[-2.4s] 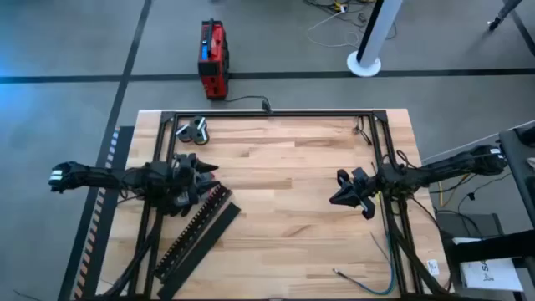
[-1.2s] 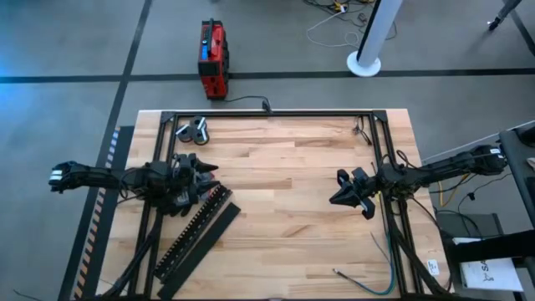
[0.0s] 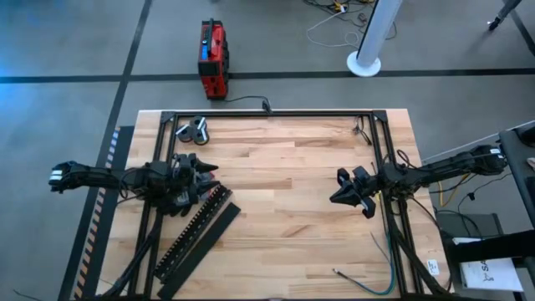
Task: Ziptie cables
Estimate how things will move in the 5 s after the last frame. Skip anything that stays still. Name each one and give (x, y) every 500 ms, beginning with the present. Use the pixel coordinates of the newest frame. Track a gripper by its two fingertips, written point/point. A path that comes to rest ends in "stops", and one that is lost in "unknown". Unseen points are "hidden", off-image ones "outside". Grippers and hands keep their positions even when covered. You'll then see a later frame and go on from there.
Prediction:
left gripper: (219, 167)/(220, 182) (218, 163)/(219, 179) (217, 159)/(218, 176) (217, 156)/(219, 173) (223, 154)/(226, 169) (226, 146)/(234, 159) (249, 147)/(258, 161) (273, 149)/(283, 164) stops
right gripper: (329, 198)/(330, 200) (319, 189)/(319, 190) (308, 179)/(309, 181) (300, 169)/(300, 171) (306, 160)/(306, 162) (331, 160)/(331, 163) (345, 158)/(346, 162) (359, 156)/(361, 161) (365, 156)/(369, 163) (367, 161)/(368, 162) (362, 165)/(363, 166)

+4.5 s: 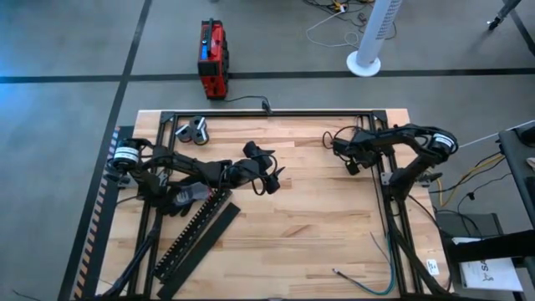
black zip tie: (382, 201) (375, 202) (365, 206) (363, 207) (364, 208) (363, 208) (363, 208) (354, 206) (341, 203) (329, 200) (310, 201)
left gripper: (276, 150)/(285, 166) (276, 150)/(285, 166) (276, 150)/(285, 166) (276, 150)/(285, 166) (276, 150)/(285, 166) (276, 150)/(285, 166) (276, 150)/(285, 166) (274, 152)/(283, 167) (271, 153)/(280, 169) (268, 155)/(276, 170) (273, 162)/(278, 180)
right gripper: (367, 161)/(368, 162) (362, 165)/(363, 166) (342, 172)/(343, 174) (338, 175)/(339, 177) (338, 177)/(339, 179) (338, 177)/(339, 178) (338, 176)/(339, 178) (329, 174)/(330, 176) (316, 171)/(317, 172) (304, 167)/(304, 169) (283, 166)/(283, 167)

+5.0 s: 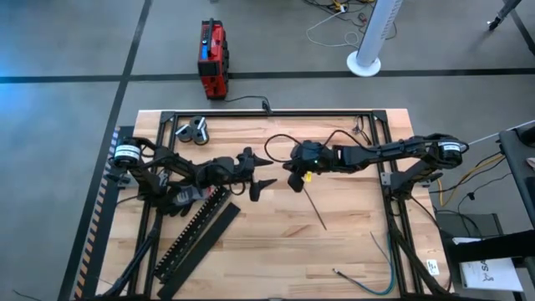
black zip tie: (310, 201) (299, 198) (295, 196) (293, 189) (291, 185) (291, 187) (290, 191) (289, 195) (281, 198) (276, 195) (275, 189)
left gripper: (273, 162)/(278, 180) (280, 166)/(282, 185) (283, 168)/(284, 187) (283, 169)/(283, 188) (283, 170)/(282, 187) (283, 172)/(283, 182) stops
right gripper: (283, 166)/(283, 167) (271, 171)/(271, 172) (267, 176)/(267, 177) (270, 171)/(270, 173) (272, 169)/(272, 171) (272, 170)/(272, 172) (272, 170)/(272, 172) (273, 171)/(273, 172) (275, 170)/(275, 172) (278, 171)/(278, 172) (279, 172)/(279, 174)

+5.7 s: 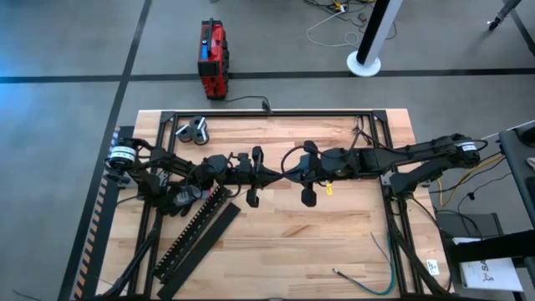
black zip tie: (273, 181) (268, 186) (263, 191) (263, 193) (264, 192) (265, 193) (268, 199) (272, 205) (277, 210) stops

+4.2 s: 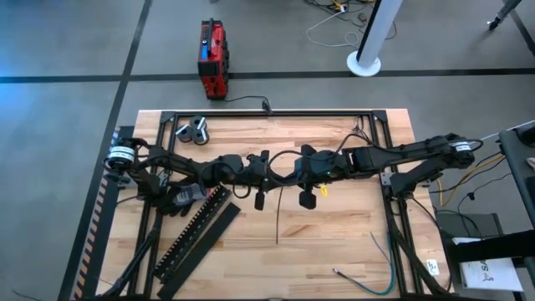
right gripper: (282, 180)/(282, 182) (281, 179)/(281, 182) (281, 179)/(281, 182) (281, 179)/(281, 181) (282, 178)/(282, 181) (288, 173)/(288, 181) (304, 179)/(304, 188) (332, 213)/(334, 222) (350, 251)/(354, 259) (339, 269)/(343, 277) (339, 272)/(341, 276)

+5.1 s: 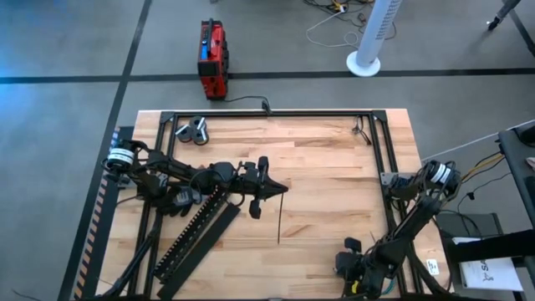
black zip tie: (280, 216) (281, 190) (280, 187) (279, 184) (281, 197) (282, 215) (270, 215) (264, 213) (294, 198) (311, 195) (309, 202)
bundle of thin coloured cables: (378, 273) (366, 255) (356, 232) (346, 209) (335, 203) (324, 208) (314, 211) (316, 208) (324, 202) (330, 200) (330, 201)
left gripper: (288, 188)/(288, 190) (286, 166)/(286, 168) (286, 172)/(286, 173) (286, 177)/(286, 179) (290, 201)/(289, 203) (295, 234)/(294, 235) (292, 246)/(291, 247) (293, 238)/(292, 240) (304, 209)/(304, 211) (314, 205)/(313, 207) (306, 221)/(305, 222)
right gripper: (339, 273)/(341, 276) (325, 233)/(326, 235) (319, 200)/(319, 202) (313, 167)/(313, 169) (298, 169)/(297, 171) (277, 191)/(277, 193) (265, 197)/(266, 198) (271, 189)/(272, 192) (304, 170)/(304, 172) (323, 165)/(323, 166) (326, 168)/(326, 169)

